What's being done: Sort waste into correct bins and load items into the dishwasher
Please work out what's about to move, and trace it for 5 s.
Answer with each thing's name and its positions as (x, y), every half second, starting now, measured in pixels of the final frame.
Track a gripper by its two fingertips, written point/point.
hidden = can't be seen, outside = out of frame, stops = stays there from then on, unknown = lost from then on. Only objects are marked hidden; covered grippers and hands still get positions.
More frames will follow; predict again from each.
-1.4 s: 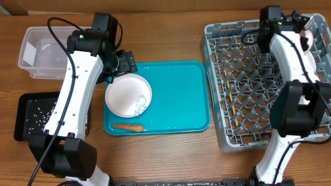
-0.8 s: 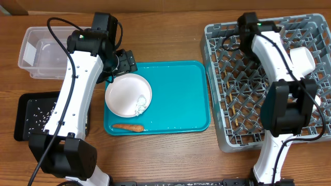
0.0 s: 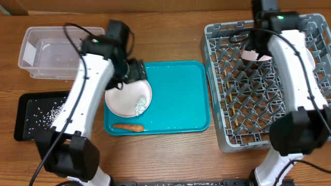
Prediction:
crumpled white tissue: (140, 105) (140, 107) (139, 108) (139, 109) (112, 74) (74, 60) (67, 64) hidden hidden hidden hidden
pale pink plate: (128, 96) (128, 96) (128, 96) (128, 96) (128, 96) (128, 96) (128, 96) (128, 96) (128, 96) (141, 96) (171, 73)
robot's left gripper: (119, 86)/(144, 79) (130, 108)/(151, 105) (130, 103)/(147, 100) (137, 107)/(138, 107) (103, 56)/(103, 56) (65, 62)/(80, 49) (58, 80)/(83, 63) (55, 86)/(79, 68) stops
robot's right gripper: (255, 48)/(273, 52) (258, 49)/(275, 53) (258, 49)/(275, 54) (258, 49)/(275, 54) (258, 49)/(274, 54) (258, 49)/(274, 54) (224, 42)/(243, 43) (158, 75)/(174, 69) (144, 101)/(156, 97) (163, 94)/(164, 94) (196, 74)/(196, 74)

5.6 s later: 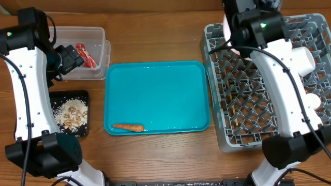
pale pink plate: (236, 35) (232, 43) (227, 51) (223, 58) stops
orange carrot: (129, 127) (129, 127) (129, 127) (129, 127) (129, 127) (129, 127) (130, 125) (134, 119) (126, 113) (81, 100) (42, 114)
robot's left gripper: (55, 84)/(79, 66) (55, 84)/(79, 66) (55, 84)/(79, 66) (65, 87)/(88, 69) (115, 106)/(136, 89) (128, 128)/(145, 110) (130, 130)/(145, 112) (133, 124)/(141, 114) (131, 120)/(133, 119) (78, 102)/(80, 100) (42, 115)/(43, 113)
robot's right gripper: (271, 35)/(271, 35) (261, 60)/(261, 60) (224, 71)/(235, 72) (241, 35)/(268, 43) (278, 41)/(302, 55) (274, 46)/(300, 59) (274, 46)/(300, 59) (274, 46)/(300, 59) (274, 47)/(300, 59) (274, 47)/(300, 60) (273, 50)/(299, 63)

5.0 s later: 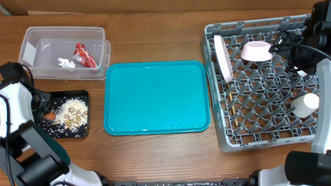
orange carrot: (42, 114) (44, 121) (44, 122) (43, 123) hidden (43, 123) stops
robot's left gripper: (42, 115)/(43, 113) (46, 126)/(51, 117) (32, 119)/(46, 100) (83, 92)/(111, 85) (80, 83)/(112, 80) (80, 126)/(110, 120) (84, 135)/(112, 126) stops
robot's right gripper: (273, 50)/(299, 63) (272, 54)/(299, 66) (267, 50)/(295, 61) (234, 66)/(261, 69) (239, 71)/(267, 73) (250, 115)/(282, 116) (250, 120)/(282, 122) (260, 120)/(294, 124) (250, 108)/(282, 106) (239, 104)/(267, 99) (235, 106)/(262, 102)

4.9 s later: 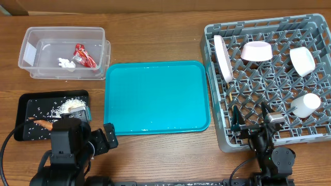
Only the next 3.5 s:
robot's left gripper: (84, 135)/(113, 127) (84, 135)/(113, 127) (82, 134)/(111, 126) (84, 108)/(112, 105) (93, 108)/(121, 109) stops

